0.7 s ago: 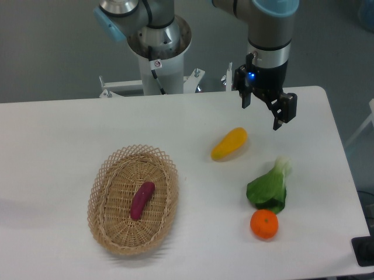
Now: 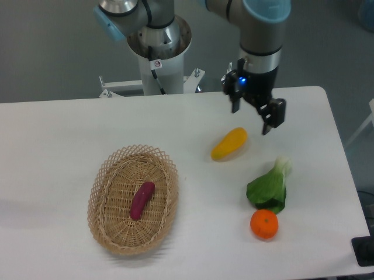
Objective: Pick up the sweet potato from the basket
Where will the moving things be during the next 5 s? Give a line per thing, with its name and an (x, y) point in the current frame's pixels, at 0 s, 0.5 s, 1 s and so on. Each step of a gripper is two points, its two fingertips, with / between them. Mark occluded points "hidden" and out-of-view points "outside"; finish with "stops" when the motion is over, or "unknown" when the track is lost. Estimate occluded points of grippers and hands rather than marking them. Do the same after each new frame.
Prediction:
purple sweet potato: (142, 200) (142, 200) (142, 200) (142, 200) (142, 200) (143, 203) (148, 207) (161, 212) (217, 183) (260, 158) (276, 149)
gripper: (269, 129)/(241, 109) (218, 149)/(185, 136) (177, 180)/(146, 168) (157, 196)/(130, 182) (155, 197)/(129, 184) (157, 198)/(140, 190) (151, 197)/(147, 195) (165, 203)/(159, 201) (221, 179)/(214, 177) (277, 146)/(271, 143) (283, 142)/(277, 139)

